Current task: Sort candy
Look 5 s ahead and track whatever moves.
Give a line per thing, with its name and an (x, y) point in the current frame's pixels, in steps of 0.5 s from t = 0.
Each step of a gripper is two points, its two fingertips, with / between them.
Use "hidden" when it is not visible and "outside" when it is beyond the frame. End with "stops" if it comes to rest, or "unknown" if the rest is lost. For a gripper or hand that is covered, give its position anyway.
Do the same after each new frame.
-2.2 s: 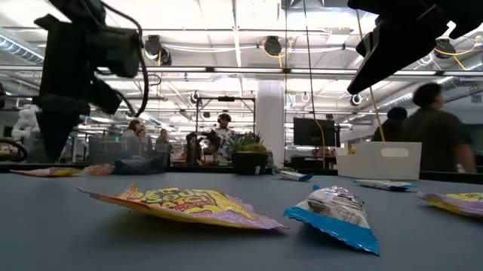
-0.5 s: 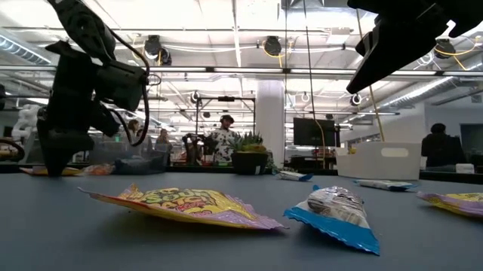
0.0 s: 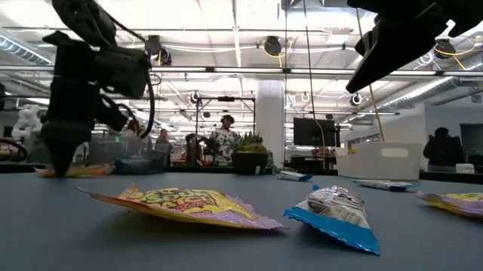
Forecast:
yellow candy packet: (69, 172) (151, 142) (169, 102) (186, 90) (201, 85) (256, 80) (302, 103) (349, 126) (379, 145) (383, 153) hidden
robot's left gripper: (60, 173)/(60, 173) (139, 142)/(138, 142) (152, 92)/(150, 91) (169, 80)/(167, 79) (183, 71)/(180, 66) (212, 60)/(198, 40) (220, 65)/(212, 52) (217, 54)/(211, 39) (215, 55)/(210, 41) (215, 56)/(210, 42) (214, 62)/(209, 48)
robot's right gripper: (350, 90)/(350, 90) (306, 93)/(304, 93) (228, 46)/(225, 60) (211, 52)/(207, 67) (202, 49)/(202, 50) (256, 61)/(256, 61) (338, 89)/(338, 89) (363, 124)/(363, 124) (372, 139)/(373, 138) (364, 127)/(374, 122) (365, 110)/(368, 117)

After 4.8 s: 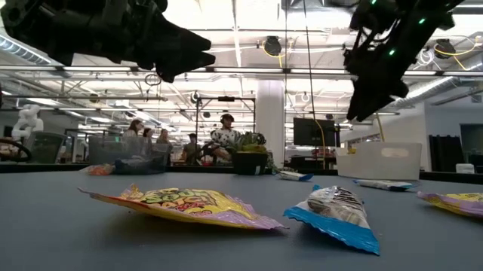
robot's left gripper: (215, 59)/(210, 45) (214, 61)/(209, 48) (214, 61)/(209, 48) (214, 62)/(209, 48) (214, 62)/(209, 48) (214, 63)/(209, 51) (213, 66)/(208, 53) (213, 67)/(208, 54) (207, 66)/(201, 55) (193, 81)/(189, 71) (192, 86)/(190, 74)
robot's right gripper: (349, 118)/(358, 120) (449, 113)/(442, 126) outside outside outside outside outside outside outside (366, 100)/(371, 104) (302, 145)/(316, 145)

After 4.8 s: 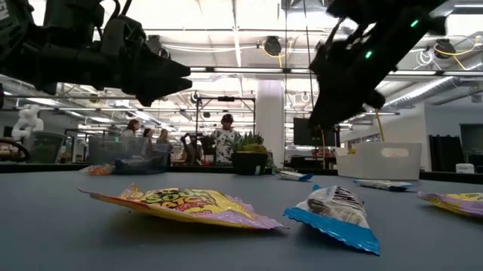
blue and white candy bar: (294, 176) (294, 176) (268, 151) (241, 125) (230, 114) (229, 112) (192, 113) (145, 127) (133, 150) (136, 159) (136, 160)
robot's left gripper: (192, 83)/(190, 71) (192, 88)/(190, 76) (192, 100)/(194, 84) (201, 115)/(205, 98) (223, 118)/(227, 99) (226, 106)/(226, 103) (197, 99)/(198, 98) (142, 111)/(143, 111) (133, 137)/(138, 139) (155, 105)/(163, 104) (183, 80)/(185, 67)
robot's right gripper: (311, 126)/(322, 128) (296, 170)/(310, 169) (293, 179)/(296, 178) (252, 136)/(252, 135) (243, 119)/(243, 119) (242, 117)/(246, 116) (244, 108)/(255, 105) (245, 109)/(255, 107) (247, 113)/(256, 110) (253, 119)/(260, 115) (334, 141)/(337, 145)

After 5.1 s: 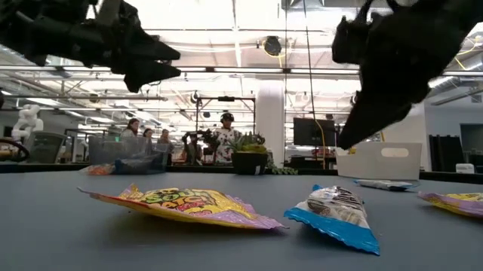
yellow candy packet: (185, 207) (185, 207) (182, 208) (202, 184) (270, 136) (349, 118) (387, 141) (393, 153) (393, 154) hidden hidden
blue and white candy bar: (384, 185) (384, 185) (384, 185) (384, 185) (384, 185) (384, 185) (384, 185) (384, 185) (384, 185) (375, 175) (328, 125)
robot's left gripper: (182, 73)/(181, 57) (179, 68)/(175, 52) (178, 70)/(175, 54) (178, 71)/(175, 56) (178, 72)/(175, 57) (178, 72)/(175, 56) (178, 71)/(174, 56) (178, 74)/(174, 61) stops
robot's right gripper: (342, 141)/(343, 147) (260, 135)/(246, 145) (217, 184)/(202, 190) (210, 194)/(209, 194) (284, 115)/(284, 115) (360, 110)/(360, 110) (393, 138)/(393, 138) (368, 121)/(378, 121) (361, 123)/(369, 129) (369, 174)/(382, 176) (356, 182)/(362, 183)

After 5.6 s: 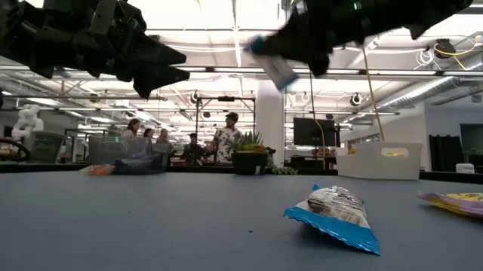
blue and white candy bar: (272, 64) (260, 17) (262, 9) (262, 8) (236, 34) (170, 92) (137, 134) (134, 155) stops
robot's left gripper: (189, 75)/(184, 59) (224, 50)/(220, 32) (259, 26)/(257, 5) (267, 6)/outside (257, 26)/(257, 24) (166, 93)/(167, 93) (133, 138)/(134, 139) (141, 124)/(146, 126) (107, 122)/(101, 122) (106, 151)/(94, 158) (115, 160)/(104, 169)
robot's right gripper: (256, 55)/(256, 56) outside outside outside outside (292, 5)/(295, 10) (290, 15)/(291, 16) (291, 21)/(292, 21) (292, 23)/(292, 23) stops

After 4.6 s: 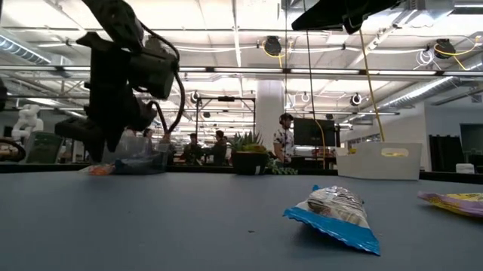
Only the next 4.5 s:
orange candy in clear wrapper: (98, 170) (98, 170) (99, 171) (137, 156) (230, 83) (242, 26) (244, 13) hidden hidden (447, 60)
robot's left gripper: (111, 151)/(97, 160) (113, 161)/(103, 170) (104, 169)/(99, 173) (132, 168)/(132, 168) (234, 71)/(234, 71) (239, 17)/(239, 17) outside outside (235, 1)/outside (226, 8)/outside
robot's right gripper: (293, 26)/(293, 27) (293, 26)/(293, 27) (293, 27)/(293, 27) (307, 36)/(307, 37) (284, 65)/(285, 66) (256, 28)/(260, 44) outside/(246, 15) outside outside outside

